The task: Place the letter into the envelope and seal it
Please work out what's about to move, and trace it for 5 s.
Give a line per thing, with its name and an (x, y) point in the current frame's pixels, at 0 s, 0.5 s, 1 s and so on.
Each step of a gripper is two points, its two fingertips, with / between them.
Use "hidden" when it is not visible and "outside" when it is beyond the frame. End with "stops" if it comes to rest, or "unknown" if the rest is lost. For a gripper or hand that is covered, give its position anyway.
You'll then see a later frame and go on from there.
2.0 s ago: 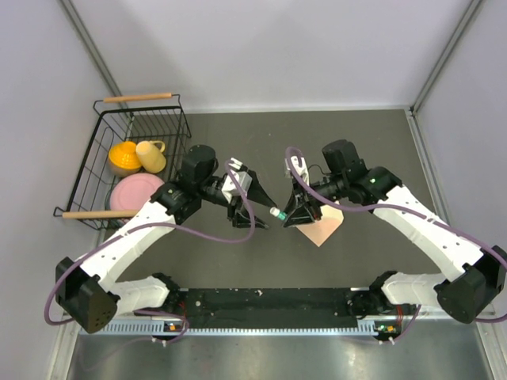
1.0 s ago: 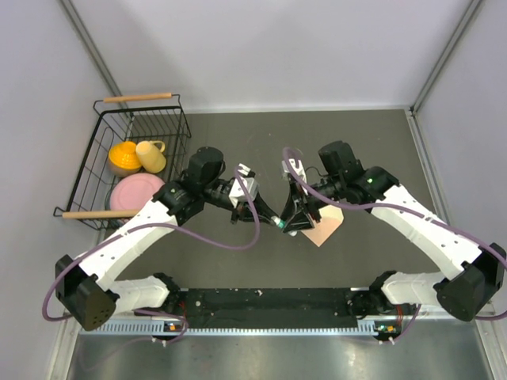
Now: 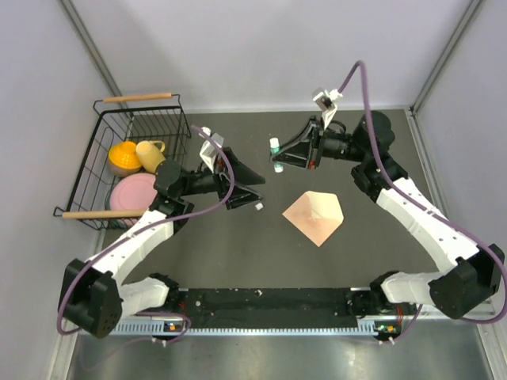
green and white glue stick: (276, 155) (270, 166) (267, 172) (269, 164) (305, 154) (328, 154) (332, 154) (330, 156) (325, 153) (291, 176) (282, 169)
small white glue cap: (259, 206) (265, 214) (272, 223) (281, 234) (291, 246) hidden hidden hidden (306, 260) stops
robot's left gripper: (265, 180)/(264, 195) (278, 183)/(272, 196) (276, 186)/(273, 193) (276, 182)/(275, 183) (266, 202)/(277, 221) (294, 246)/(300, 262) (301, 258)/(305, 272) (300, 254)/(304, 270) (293, 229)/(302, 252) (284, 191)/(276, 215) (284, 187)/(273, 207)
robot's right gripper: (270, 156)/(270, 155) (261, 170)/(260, 169) (260, 172)/(259, 170) (263, 164)/(263, 162) (303, 150)/(304, 149) (325, 152)/(326, 152) (328, 152)/(330, 152) (327, 154)/(328, 153) (323, 152)/(324, 152) (284, 178)/(284, 175) (275, 168)/(275, 166)

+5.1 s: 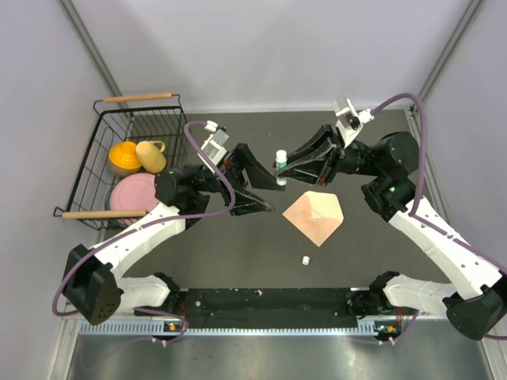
green and white glue stick: (281, 168) (277, 172) (277, 171) (278, 166) (276, 190) (275, 208) (277, 216) (265, 211) (265, 205) (272, 200) (278, 195)
robot's left gripper: (284, 186)/(274, 206) (287, 181)/(278, 199) (285, 188)/(284, 190) (277, 174)/(278, 178) (270, 201)/(269, 204) (270, 223)/(270, 224) (269, 229)/(269, 230) (263, 219)/(263, 223) (254, 205)/(254, 211) (253, 188)/(252, 207) (253, 187)/(256, 202)
robot's right gripper: (274, 168)/(274, 165) (270, 172)/(270, 170) (270, 172)/(270, 169) (273, 176)/(284, 155) (300, 196)/(304, 158) (287, 223)/(276, 204) (280, 214)/(277, 210) (275, 211)/(274, 208) (265, 210)/(265, 207) (268, 214)/(268, 213) (283, 192)/(283, 189)

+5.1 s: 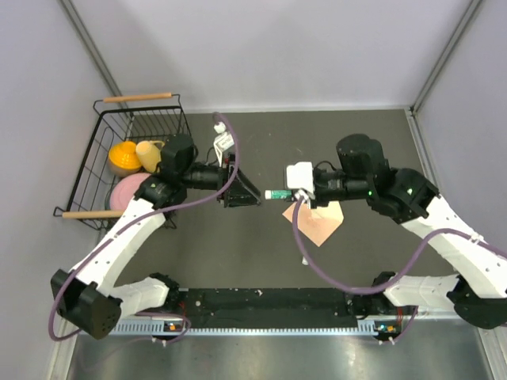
green and white glue stick: (280, 194) (277, 196) (276, 198) (272, 207) (274, 209) (272, 208) (271, 209) (266, 216) (268, 213) (270, 207) (272, 201)
robot's left gripper: (261, 194)/(262, 202) (267, 202)/(266, 203) (267, 205)/(267, 205) (269, 211)/(268, 219) (257, 207)/(258, 222) (267, 212)/(268, 217) (268, 216)/(268, 219) (262, 211)/(262, 217) (253, 189)/(251, 210) (256, 189)/(258, 206) (264, 199)/(261, 208)
robot's right gripper: (285, 194)/(284, 191) (282, 195)/(282, 192) (281, 195)/(281, 192) (277, 207)/(276, 204) (281, 206)/(281, 203) (278, 205)/(278, 202) (278, 209)/(278, 206) (271, 219)/(271, 216) (269, 211)/(269, 209) (281, 194)/(281, 191) (278, 198)/(278, 195)

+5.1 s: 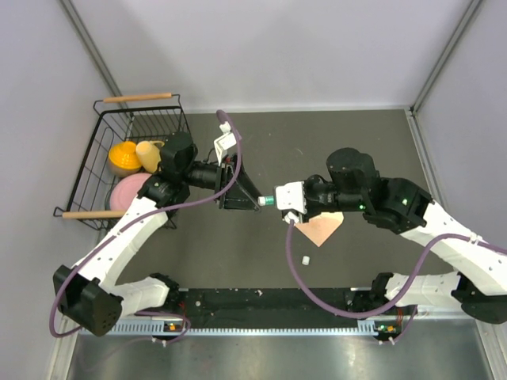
green and white glue stick: (272, 200) (269, 202) hidden hidden hidden (267, 215) (271, 205) hidden hidden hidden hidden
robot's left gripper: (264, 199)/(261, 208) (265, 203)/(264, 209) (265, 208)/(265, 209) (268, 209)/(268, 211) (261, 215)/(261, 221) (260, 202)/(259, 208) (238, 190)/(243, 209) (264, 202)/(264, 211) (267, 197)/(268, 201) (270, 187)/(270, 189) (270, 179)/(271, 180)
robot's right gripper: (278, 199)/(278, 196) (277, 200)/(276, 196) (277, 202)/(276, 196) (273, 203)/(272, 199) (267, 218)/(266, 214) (267, 222)/(267, 220) (275, 203)/(275, 199) (271, 207)/(271, 203) (267, 196)/(267, 192) (267, 188)/(268, 184) (266, 181)/(267, 177)

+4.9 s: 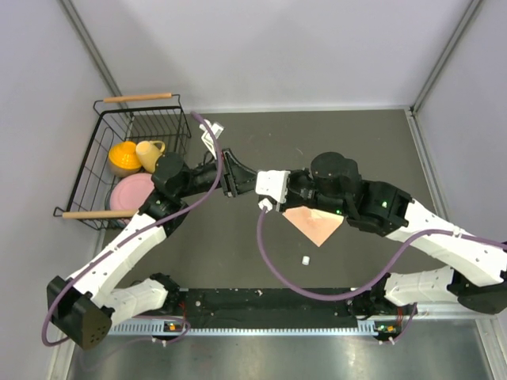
green and white glue stick: hidden hidden (257, 188) (257, 192) (257, 197) (249, 205) (247, 223) hidden hidden hidden hidden
peach envelope: (315, 217) (315, 217) (315, 217) (315, 217) (314, 217) (288, 222) (272, 224) (270, 226) (272, 229) stops
robot's left gripper: (270, 180)/(271, 181) (266, 176)/(266, 177) (253, 184)/(255, 186) (253, 188)/(255, 191) (253, 194)/(255, 196) (246, 201)/(249, 204) (249, 221)/(252, 224) (255, 228)/(258, 232) (262, 227)/(264, 231) (270, 227)/(272, 232) (265, 226)/(267, 231)
robot's right gripper: (266, 182)/(267, 178) (265, 193)/(273, 164) (318, 187)/(333, 176) (331, 203)/(343, 204) (325, 207)/(332, 209) (303, 210)/(303, 210) (286, 213)/(286, 213) (285, 217)/(285, 217) (289, 219)/(289, 219) stops

